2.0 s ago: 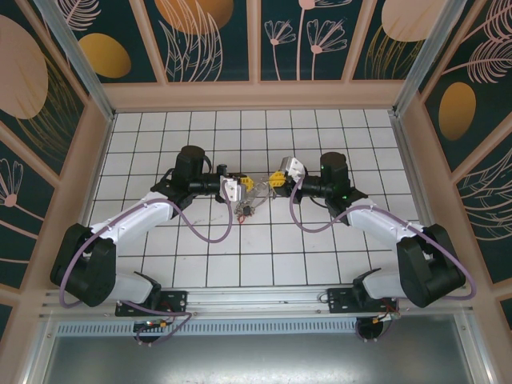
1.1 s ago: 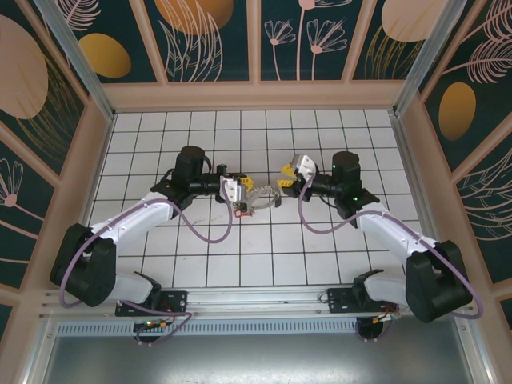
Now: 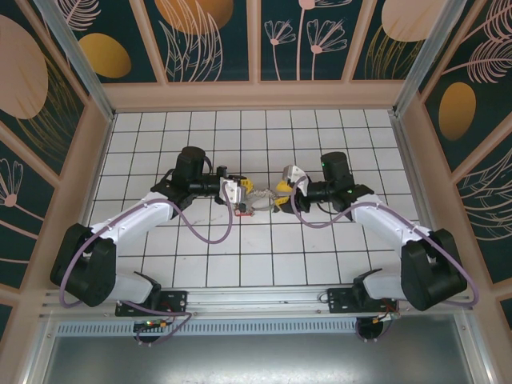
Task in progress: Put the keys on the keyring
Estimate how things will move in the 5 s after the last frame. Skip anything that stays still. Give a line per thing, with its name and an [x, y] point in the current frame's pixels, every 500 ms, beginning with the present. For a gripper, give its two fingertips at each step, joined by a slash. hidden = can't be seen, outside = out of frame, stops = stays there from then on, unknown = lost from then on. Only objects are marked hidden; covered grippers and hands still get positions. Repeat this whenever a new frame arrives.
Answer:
metal keyring disc: [259, 200] [259, 196] [257, 192] [256, 186] [263, 169] [268, 153] [269, 152] [271, 150] [272, 148] [273, 141] [273, 138]
key with black tag: [276, 209] [275, 209] [273, 207] [271, 203] [267, 202] [265, 192] [266, 190] [267, 187] [268, 183] [268, 176] [268, 172]
key with red tag: [243, 213] [243, 209] [247, 200] [248, 190] [240, 171] [248, 154] [259, 150] [271, 147] [280, 143] [281, 138] [281, 134]
robot's left gripper: [252, 186]/[252, 187] [252, 187]/[252, 187] [254, 175]/[249, 207] [253, 174]/[250, 207] [245, 167]/[248, 200] [214, 144]/[238, 152] [233, 146]/[241, 139] [251, 156]/[255, 150] [250, 158]/[256, 151] [261, 152]/[262, 144] [262, 149]/[264, 145]
robot's right gripper: [275, 203]/[277, 190] [272, 201]/[273, 195] [273, 199]/[273, 198] [272, 194]/[272, 193] [274, 185]/[274, 185] [276, 170]/[276, 170] [277, 169]/[277, 169] [278, 169]/[278, 168] [280, 165]/[280, 165] [279, 158]/[279, 158] [277, 159]/[277, 158]

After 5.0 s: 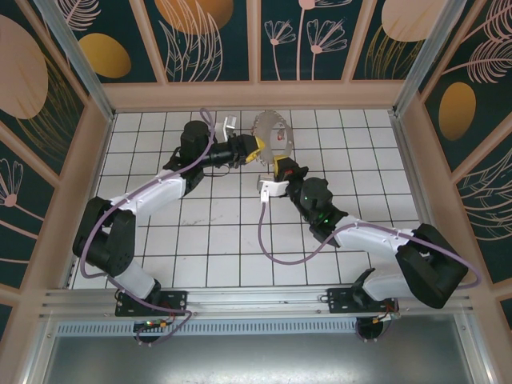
metal keyring disc: [273, 138] [273, 136] [271, 128] [276, 132] [277, 138] [275, 136] [274, 123] [275, 121] stops
key with black tag: [268, 172] [269, 172] [272, 170] [270, 175] [266, 180] [266, 176] [275, 160] [279, 158] stops
key with red tag: [281, 134] [284, 133] [279, 122] [286, 130] [293, 136] [290, 132] [284, 114] stops
robot's left gripper: [262, 149]/[264, 145] [261, 148]/[262, 147] [259, 141]/[260, 140] [260, 146]/[261, 146] [261, 151]/[262, 151] [260, 149]/[261, 148] [260, 135]/[261, 134] [264, 135]/[264, 134] stops
robot's right gripper: [277, 159]/[277, 158] [276, 165]/[279, 157] [292, 169]/[300, 154] [303, 168]/[312, 155] [308, 163]/[317, 151] [298, 178]/[303, 169] [282, 185]/[289, 175] [277, 168]/[281, 164] [277, 163]/[281, 159] stops

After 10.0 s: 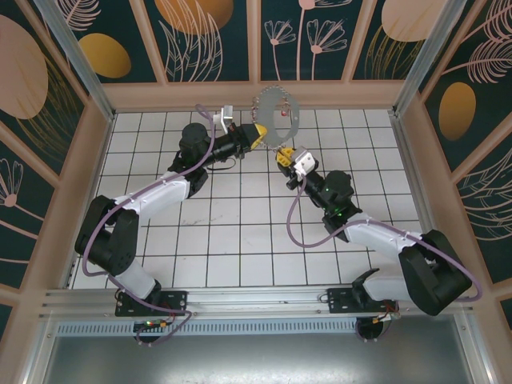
metal keyring disc: [276, 117] [276, 117] [276, 117] [276, 117] [276, 117] [275, 117] [267, 127] [301, 179] [281, 189] [264, 194] [266, 195]
key with black tag: [282, 153] [282, 154] [281, 154] [280, 153] [279, 153] [278, 152] [280, 156] [301, 194] [275, 200] [250, 205] [255, 204]
key with red tag: [285, 110] [286, 110] [285, 110] [284, 110] [285, 110] [284, 109] [270, 118] [314, 202] [293, 214] [266, 222] [268, 221]
robot's left gripper: [265, 131]/[265, 130] [265, 131]/[265, 130] [265, 131]/[265, 130] [265, 132]/[265, 130] [265, 132]/[265, 130] [264, 132]/[265, 131] [258, 144]/[262, 136] [222, 138]/[235, 143] [254, 165]/[259, 178] [265, 180]/[266, 186] [265, 182]/[265, 186]
robot's right gripper: [279, 153]/[282, 150] [279, 153]/[282, 151] [278, 154]/[281, 151] [275, 154]/[278, 151] [274, 154]/[277, 151] [275, 149]/[277, 148] [279, 153]/[279, 153] [293, 168]/[293, 168] [280, 178]/[280, 178] [272, 182]/[272, 182] [270, 183]/[270, 182]

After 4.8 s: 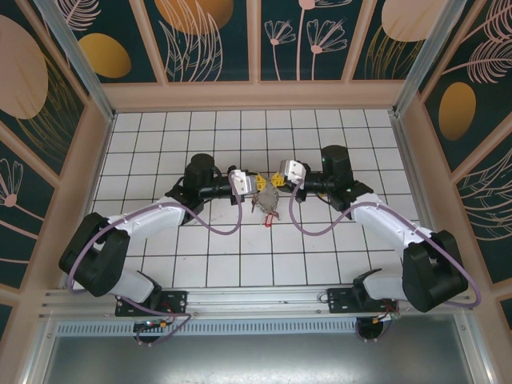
metal keyring disc: [266, 195] [265, 195] [264, 193] [264, 190] [264, 189] [266, 188] [270, 193] [268, 198] [266, 199] [262, 203] [260, 205]
key with black tag: [255, 204] [254, 205] [256, 203] [257, 203] [259, 202] [261, 202] [267, 212] [274, 218] [276, 214] [261, 228] [254, 234]
key with red tag: [269, 220] [268, 222] [267, 220] [266, 218] [266, 217] [267, 216] [270, 218] [270, 224] [270, 223] [266, 230] [264, 233]
robot's right gripper: [272, 181]/[272, 181] [270, 183]/[270, 183] [269, 183]/[269, 183] [269, 182]/[269, 182] [269, 180]/[269, 180] [270, 181]/[270, 181] [275, 181]/[275, 181] [273, 189]/[273, 188] [273, 188]/[273, 188] [275, 193]/[275, 189] [275, 193]/[276, 192]

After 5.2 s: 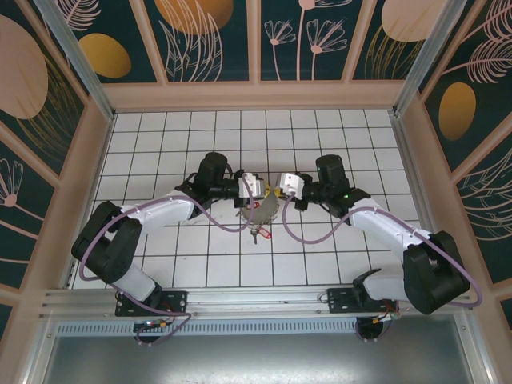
robot's left gripper: [268, 189]/[269, 192] [262, 187]/[264, 196] [266, 180]/[268, 191] [268, 180]/[269, 196] [267, 174]/[270, 189] [265, 183]/[266, 196] [269, 189]/[270, 197] [272, 191]/[273, 195] [273, 192]/[273, 193] [272, 200]/[272, 200] [272, 202]/[272, 203]
robot's right gripper: [275, 192]/[275, 191] [277, 192]/[277, 192] [276, 193]/[276, 193] [276, 193]/[276, 193] [277, 192]/[277, 192] [279, 192]/[279, 191] [278, 192]/[279, 192] [278, 192]/[278, 192] [278, 193]/[278, 193] [279, 201]/[279, 197] [280, 205]/[280, 200]

